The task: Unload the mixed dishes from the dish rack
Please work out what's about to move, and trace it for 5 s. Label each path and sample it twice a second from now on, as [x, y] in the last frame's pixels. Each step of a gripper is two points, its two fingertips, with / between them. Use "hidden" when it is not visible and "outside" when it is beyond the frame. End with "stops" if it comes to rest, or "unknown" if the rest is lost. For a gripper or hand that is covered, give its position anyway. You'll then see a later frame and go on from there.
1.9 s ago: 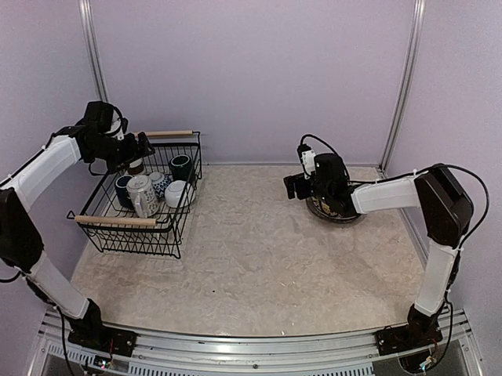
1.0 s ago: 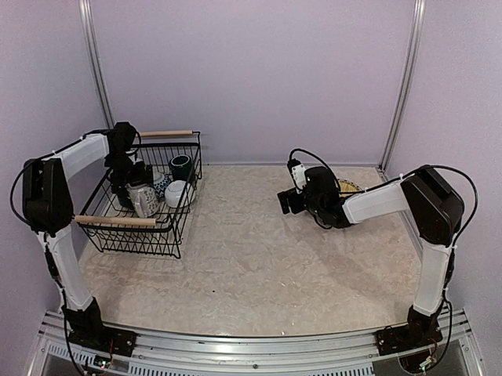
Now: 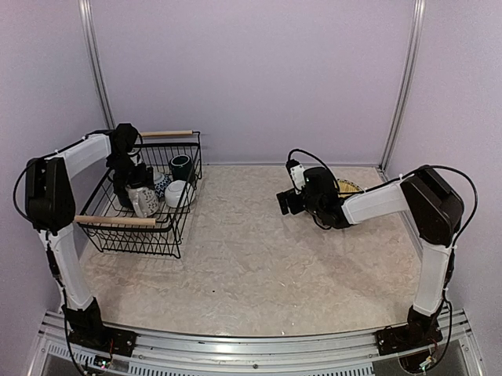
white floral mug: [143, 197] [141, 181] [167, 149] [213, 145] [238, 147] [251, 155] [257, 160] [259, 163] [276, 180] [299, 203] [330, 227]
robot's left gripper: [130, 194]/[154, 189] [123, 173]/[146, 163] [145, 146]/[159, 128] [210, 153]/[212, 127] [235, 158]/[232, 130] [252, 167]/[248, 138] [253, 171]/[249, 142] [235, 168]/[234, 139] [187, 149]/[198, 127] [138, 141]/[159, 126] [111, 141]/[132, 125]
robot's right gripper: [277, 197]/[303, 186] [273, 191]/[300, 182] [271, 181]/[298, 178] [259, 166]/[279, 164] [262, 161]/[273, 163] [265, 158]/[267, 162] [266, 159]/[266, 160] [267, 164]/[267, 165] [286, 181]/[288, 181] [307, 190]/[309, 191] [344, 227]/[346, 227]

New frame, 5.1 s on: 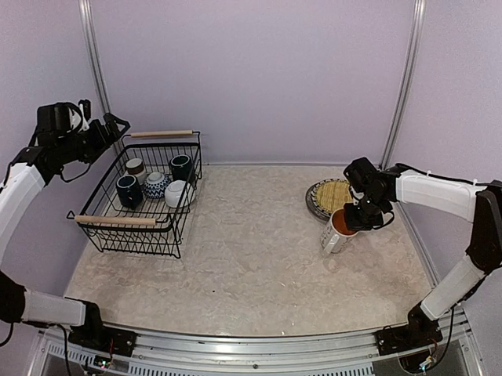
white floral mug: [339, 231] [358, 228] [362, 230] stops
dark blue mug: [128, 192] [128, 192] [128, 192] [128, 192] [128, 192] [128, 192] [129, 192] [130, 189] [130, 187] [130, 187] [134, 174]
robot's left gripper: [108, 143]/[128, 125] [110, 146]/[126, 126] [110, 147]/[125, 127] [118, 159]/[133, 138] [117, 165]/[133, 147] [116, 179]/[134, 166] [128, 195]/[143, 188] [127, 197]/[139, 193] [132, 198]/[138, 196] [134, 198]/[136, 197] [133, 185]/[136, 184]
robot's right gripper: [353, 227]/[355, 227] [373, 226]/[375, 226] [376, 228]/[379, 229] [368, 220]/[386, 223] [376, 196]/[406, 205] [366, 191]/[392, 200] [364, 181]/[390, 189] [368, 181]/[392, 188] [366, 180]/[390, 188] [365, 180]/[389, 190] [360, 182]/[383, 193]

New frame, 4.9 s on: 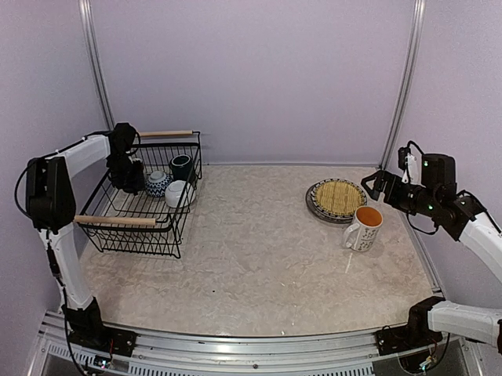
dark blue mug: [132, 177] [151, 146] [185, 135] [226, 142] [238, 146] [248, 150] [278, 178] [334, 235] [364, 266] [371, 255] [370, 255]
robot's left gripper: [133, 188]/[136, 187] [143, 161]/[146, 160] [187, 147]/[187, 145] [219, 154]/[218, 150] [227, 159]/[226, 155] [231, 168]/[225, 148] [211, 163]/[206, 135] [206, 163]/[206, 137] [206, 162]/[208, 138] [204, 163]/[207, 139] [203, 160]/[206, 137]
robot's right gripper: [362, 181]/[385, 192] [326, 178]/[351, 187] [266, 176]/[292, 177] [252, 156]/[272, 151] [244, 145]/[252, 142] [250, 150]/[251, 150] [287, 167]/[288, 167] [351, 250]/[352, 250] [379, 270]/[381, 270] [386, 259]/[387, 259] [384, 258]/[386, 258]

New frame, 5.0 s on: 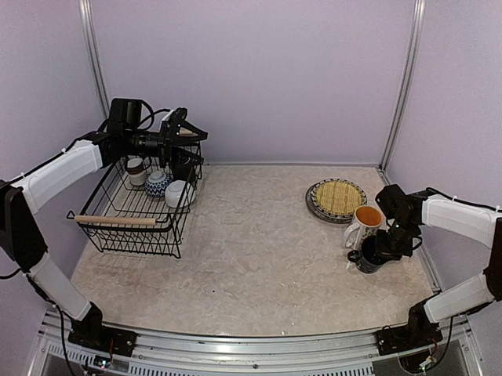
dark green mug: [183, 171] [183, 171] [183, 171] [183, 171] [183, 171] [183, 171] [183, 171] [183, 169] [178, 169] [167, 144] [179, 141]
robot's left gripper: [203, 160]/[206, 137] [201, 158]/[204, 135] [183, 150]/[189, 129] [161, 156]/[178, 140] [154, 157]/[177, 146] [162, 160]/[185, 153] [170, 166]/[193, 161] [174, 167]/[193, 165] [167, 169]/[188, 168] [155, 140]/[177, 138] [168, 143]/[183, 128]
robot's right gripper: [384, 258]/[386, 258] [376, 245]/[388, 248] [369, 198]/[391, 208] [318, 188]/[342, 191] [312, 190]/[338, 191] [328, 178]/[355, 180] [329, 181]/[356, 183] [329, 181]/[356, 184] [327, 182]/[354, 186] [320, 189]/[346, 193] [288, 193]/[315, 194]

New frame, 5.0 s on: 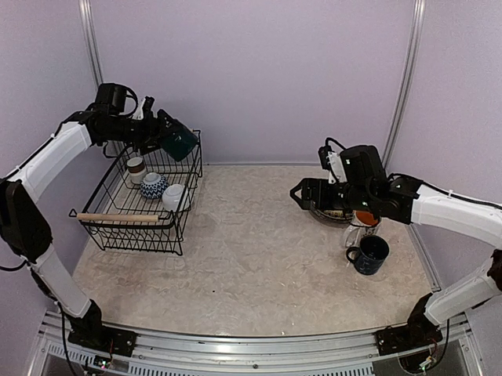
dark green mug: [178, 141] [207, 146] [232, 162] [241, 165] [250, 169] [261, 174] [289, 200] [305, 213] [313, 226] [318, 229] [320, 230]
robot's left gripper: [166, 143]/[182, 129] [202, 154]/[203, 129] [228, 171]/[229, 142] [237, 173]/[236, 143] [236, 178]/[237, 146] [222, 170]/[226, 140] [210, 162]/[219, 138] stops
robot's right gripper: [291, 193]/[318, 195] [248, 179]/[276, 173] [248, 174]/[267, 161] [248, 155]/[257, 149] [252, 158]/[253, 157] [272, 166]/[274, 166] [309, 205]/[311, 204] [322, 215]/[324, 215] [325, 227]/[326, 226] [334, 228]/[336, 228] [328, 225]/[340, 222]

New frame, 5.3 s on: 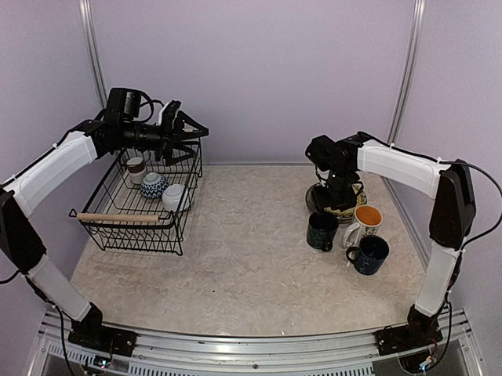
small white and brown cup: [137, 170] [137, 170] [137, 170] [137, 170] [137, 170] [139, 170] [141, 152] [149, 130] [183, 145] [209, 161] [220, 171]
robot's left gripper: [195, 153]/[207, 133] [158, 157]/[178, 142] [129, 162]/[153, 153] [124, 168]/[147, 161] [126, 170]/[148, 164] [130, 167]/[146, 164] [134, 152]/[152, 151] [134, 124]/[152, 116] [179, 153]/[184, 136] [205, 164]/[206, 145] [213, 171]/[215, 154]
robot's right gripper: [318, 215]/[339, 210] [310, 213]/[336, 207] [312, 200]/[342, 193] [312, 195]/[343, 189] [311, 193]/[342, 187] [313, 190]/[344, 186] [315, 188]/[346, 185] [314, 177]/[344, 182] [283, 167]/[304, 173] [226, 166]/[240, 175] [228, 159]/[234, 167]

